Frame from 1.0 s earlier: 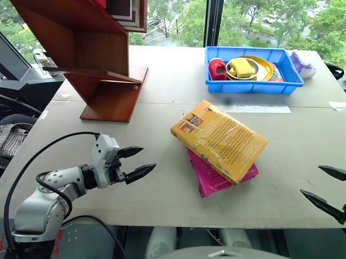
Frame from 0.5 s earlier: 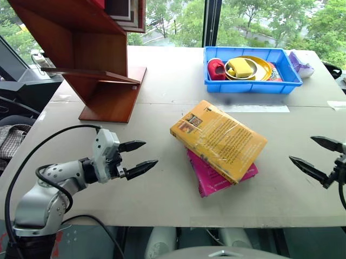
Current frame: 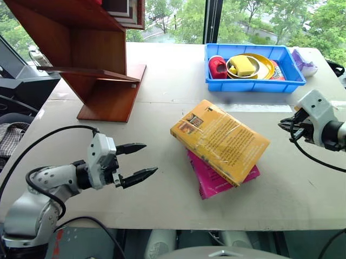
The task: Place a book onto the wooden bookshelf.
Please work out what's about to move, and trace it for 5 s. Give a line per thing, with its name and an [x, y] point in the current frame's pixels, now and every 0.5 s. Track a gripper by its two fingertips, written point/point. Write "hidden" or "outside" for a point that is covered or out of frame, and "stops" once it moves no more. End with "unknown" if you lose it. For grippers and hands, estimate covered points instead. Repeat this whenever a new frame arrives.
yellow book: [219, 140] [219, 140] [211, 145] [204, 149] [204, 149] [204, 149] [204, 149] [187, 137] [157, 78] [127, 25] [95, 47]
left gripper: [146, 145]/[158, 168] [146, 148]/[157, 171] [149, 148]/[161, 172] [149, 151]/[160, 175] [145, 154]/[157, 162] [162, 157]/[169, 157] [175, 155]/[181, 152] [168, 143]/[173, 139] [136, 87]/[141, 90] [95, 22]/[101, 38] [70, 40]/[71, 53]
right gripper: [281, 121]/[278, 125] [265, 129]/[263, 131] [240, 135]/[238, 138] [230, 137]/[229, 140] [263, 134]/[254, 148] [274, 138]/[264, 169] [274, 140]/[265, 173] [265, 130]/[256, 165] [248, 109]/[242, 142] [240, 102]/[235, 135] [239, 106]/[234, 138]

